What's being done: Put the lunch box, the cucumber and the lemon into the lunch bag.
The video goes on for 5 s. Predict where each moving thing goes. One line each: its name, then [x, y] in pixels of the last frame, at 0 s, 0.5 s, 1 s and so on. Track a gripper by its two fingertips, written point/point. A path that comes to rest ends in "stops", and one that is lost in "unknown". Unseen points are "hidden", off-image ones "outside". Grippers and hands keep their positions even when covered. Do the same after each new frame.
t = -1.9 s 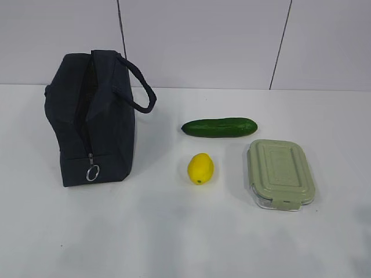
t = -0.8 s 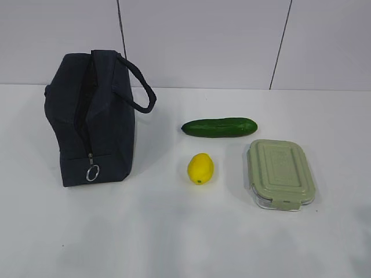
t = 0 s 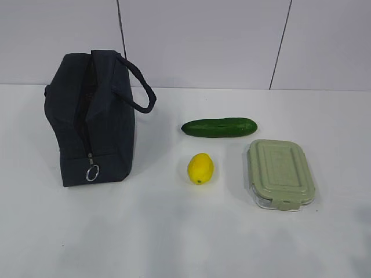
robot's right gripper: outside outside outside outside [335, 87]/[350, 99] [314, 133]/[331, 144] [300, 152]/[317, 166] [288, 158]/[303, 173] [284, 166]/[299, 182] [283, 162]/[298, 178] [282, 162]/[296, 179]

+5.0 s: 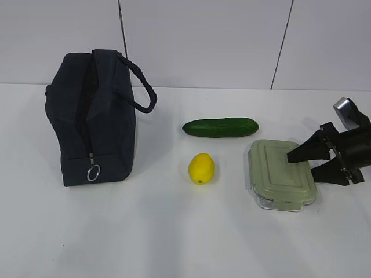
robot's left gripper: outside outside outside outside outside outside outside outside [4, 60]/[20, 47] [26, 87]/[38, 74] [46, 77]/[58, 65]

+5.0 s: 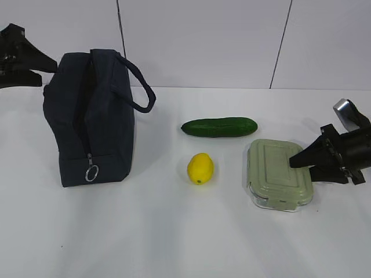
dark navy lunch bag: [92, 119] [89, 119] [81, 119] [72, 120] [79, 132] [89, 144] [106, 153] [99, 154] [96, 153] [98, 153] [100, 157]
lunch box with green lid: [280, 175] [280, 176] [281, 177] [281, 179] [281, 180] [281, 180] [281, 178] [280, 171] [280, 156] [268, 133] [243, 108]
robot's left gripper: [47, 78]/[59, 67] [66, 92]/[78, 82] [73, 83]/[74, 83] [62, 81]/[62, 80] [76, 89]/[77, 89] [71, 98]/[71, 97] [89, 110]/[89, 109] [84, 112]/[85, 112] [82, 111]/[82, 111] [83, 116]/[84, 116] [84, 118]/[84, 117]
robot's right gripper: [285, 167]/[295, 178] [285, 167]/[295, 178] [286, 169]/[295, 180] [286, 170]/[296, 181] [286, 171]/[296, 182] [286, 172]/[296, 182] [286, 172]/[296, 182] [284, 167]/[294, 178] [284, 154]/[293, 165] [277, 122]/[286, 134] [258, 91]/[267, 105]

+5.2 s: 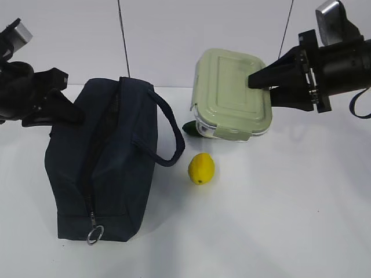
dark navy lunch bag: [101, 159] [102, 158] [103, 155] [103, 153] [88, 152] [84, 154] [91, 159] [91, 160] [90, 161] [109, 168] [126, 177]
lunch box with green lid: [231, 95] [201, 79] [169, 69] [148, 85] [150, 113] [151, 130] [142, 138] [133, 142] [125, 145] [121, 157] [119, 176]
robot's left gripper: [86, 120]/[87, 120] [89, 115]/[89, 115] [91, 113]/[92, 112] [93, 110]/[94, 109] [95, 107]/[96, 106] [109, 111]/[110, 111] [122, 114]/[123, 114] [129, 117]/[129, 116] [131, 123]/[132, 122] [130, 124]/[130, 124] [125, 127]/[126, 127]
robot's right gripper: [240, 87]/[248, 102] [212, 74]/[220, 90] [182, 64]/[190, 81] [159, 75]/[168, 92] [156, 107]/[166, 121] [158, 130]/[168, 142] [145, 129]/[156, 141] [112, 128]/[124, 137] [111, 132]/[122, 135] [111, 133]/[122, 133] [106, 133]/[120, 134]

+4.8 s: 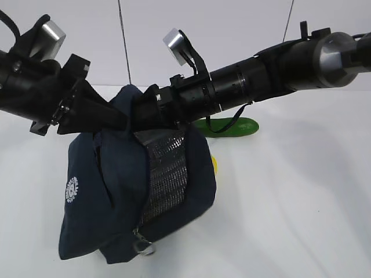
dark navy lunch bag: [134, 177] [113, 177] [107, 173] [100, 170] [97, 167] [100, 162] [100, 162] [100, 162] [100, 162] [100, 162] [98, 158]
lunch box with green lid: [122, 171] [115, 182] [107, 181] [100, 179] [95, 178] [97, 178] [97, 178] [97, 178] [97, 178] [97, 178] [96, 174]
yellow lemon: [205, 167] [211, 166] [210, 166] [209, 166] [208, 166] [208, 166] [208, 166] [208, 166] [208, 166] [208, 166] [198, 131]
robot's left gripper: [128, 125]/[129, 125] [98, 124]/[98, 123] [84, 127]/[85, 127] [80, 126]/[81, 125] [75, 115]/[76, 115] [79, 111]/[80, 110] [80, 111]/[80, 110] [80, 110]/[80, 110] [80, 110]/[80, 110] [80, 110]/[80, 110] [78, 106]/[78, 106]
robot's right gripper: [104, 127]/[118, 130] [115, 141]/[129, 140] [133, 133]/[149, 132] [159, 102]/[176, 107] [193, 121]/[214, 123] [193, 134]/[217, 137] [199, 156]/[223, 157] [191, 163]/[215, 166] [190, 172]/[214, 174] [193, 178]/[211, 180] [184, 152]/[200, 154]

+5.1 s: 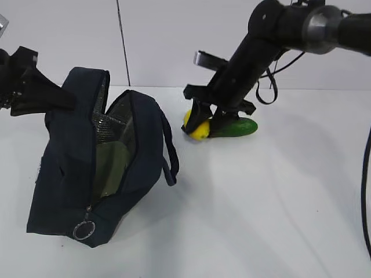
yellow lemon: [197, 125] [164, 96] [125, 108] [108, 116] hidden hidden [86, 167] [86, 168] [86, 168] [86, 168] hidden
green cucumber: [220, 127] [220, 127] [220, 127] [220, 127] [220, 127] [220, 127] [220, 127] [220, 127] [220, 128] [217, 122] [211, 98]
robot's right gripper: [182, 142]/[198, 144] [133, 88]/[150, 96] [91, 115]/[109, 119] [93, 131]/[113, 132] [123, 107]/[143, 103] [199, 97]/[208, 80] [222, 127]/[223, 110] [221, 128]/[220, 111] [218, 137]/[218, 121] [216, 142]/[215, 129] [209, 123]/[214, 113]

